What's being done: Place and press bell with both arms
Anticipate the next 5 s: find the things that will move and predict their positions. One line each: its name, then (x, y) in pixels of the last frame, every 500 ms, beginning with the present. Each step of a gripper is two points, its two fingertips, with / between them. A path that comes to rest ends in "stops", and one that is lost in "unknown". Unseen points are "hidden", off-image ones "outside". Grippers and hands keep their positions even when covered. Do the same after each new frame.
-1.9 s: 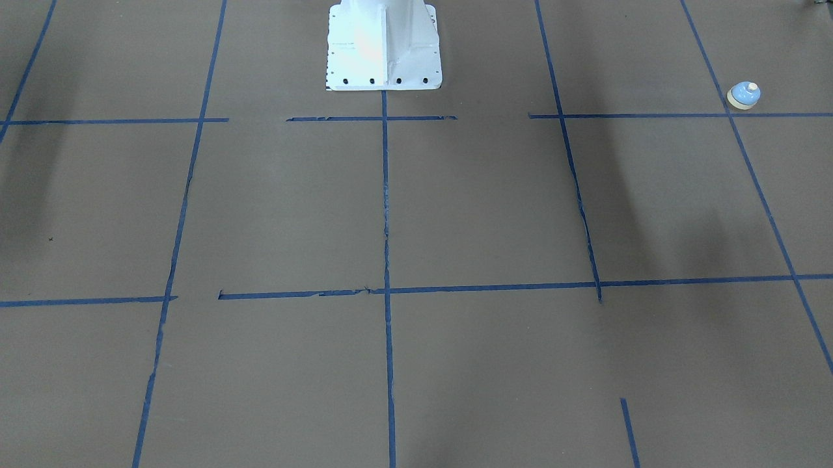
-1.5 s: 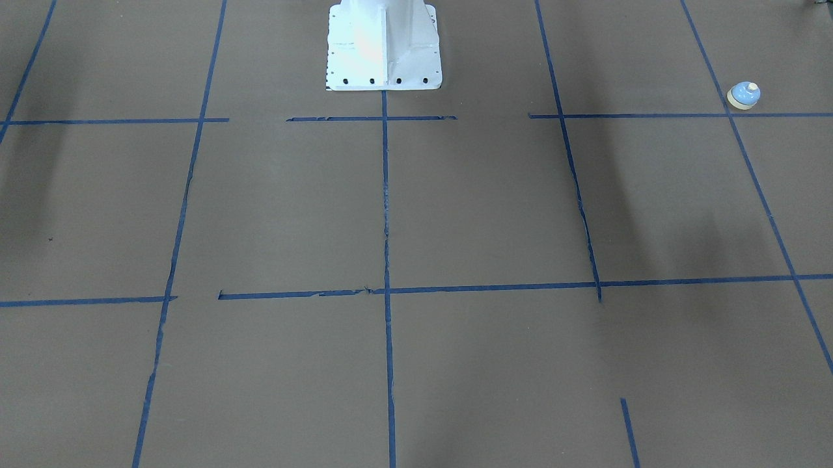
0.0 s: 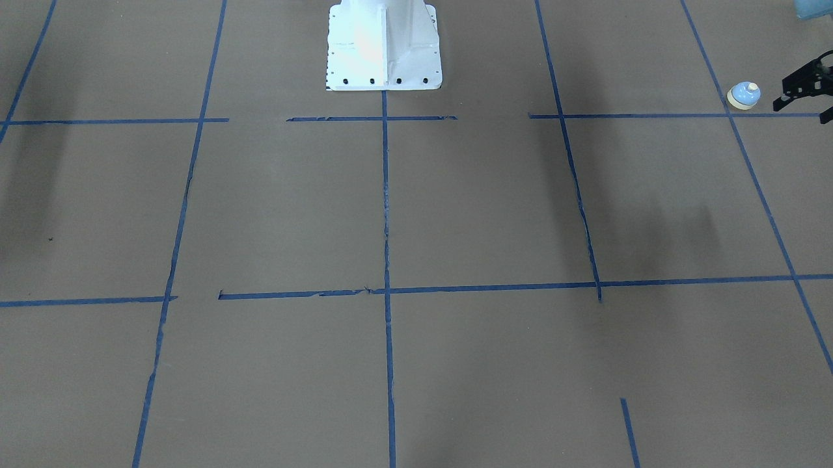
blue bell: (743, 95) (743, 95) (743, 95) (743, 95) (743, 95) (743, 95) (742, 96) (737, 104) (702, 116) (633, 135) (550, 160)
robot's left gripper: (819, 118)/(776, 106) (790, 102)/(747, 94) (778, 106)/(738, 99) (763, 99)/(725, 90) (767, 92)/(729, 84) (768, 91)/(731, 84) (760, 92)/(734, 86) (747, 102)/(721, 95) (736, 117)/(706, 110) (675, 141)/(643, 136) (554, 148)/(521, 146)

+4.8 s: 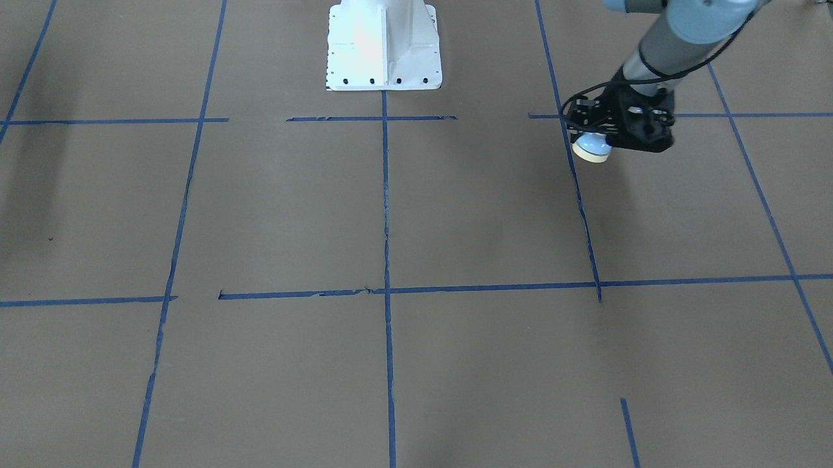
blue bell: (592, 146) (491, 180) (412, 211) (400, 234) (389, 256) (390, 261) stops
robot's left gripper: (607, 143)/(574, 139) (494, 169)/(460, 171) (419, 209)/(386, 215) (397, 236)/(366, 243) (403, 246)/(373, 253) (404, 243)/(371, 251) (404, 240)/(359, 248) (435, 243)/(387, 249) (574, 224)/(525, 219) (763, 192)/(709, 182) outside/(805, 153)
robot's right gripper: outside outside outside outside outside outside outside outside outside (22, 193)/outside (155, 199)/(101, 210)

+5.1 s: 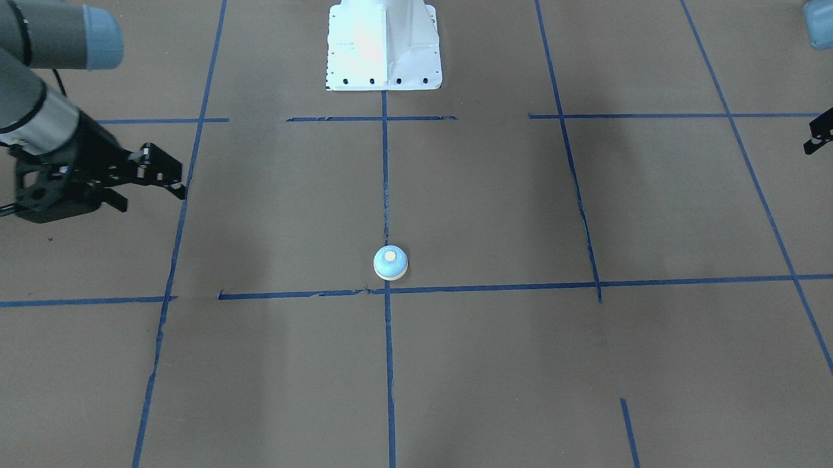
robot's left gripper: outside/(809, 151) outside/(813, 148) outside/(813, 147) outside/(813, 148) outside/(813, 149) outside/(813, 149) outside/(813, 149) outside/(813, 149) outside/(815, 149) outside/(816, 143) outside/(820, 135)
robot's right gripper: (182, 196)/(128, 208) (306, 200)/(255, 206) (383, 232)/(333, 232) (407, 245)/(377, 244) (388, 253)/(388, 253) (389, 254)/(389, 254) (396, 253)/(396, 253) (401, 257)/(397, 257) (363, 280)/(318, 278) (222, 282)/(161, 288) (41, 250)/outside

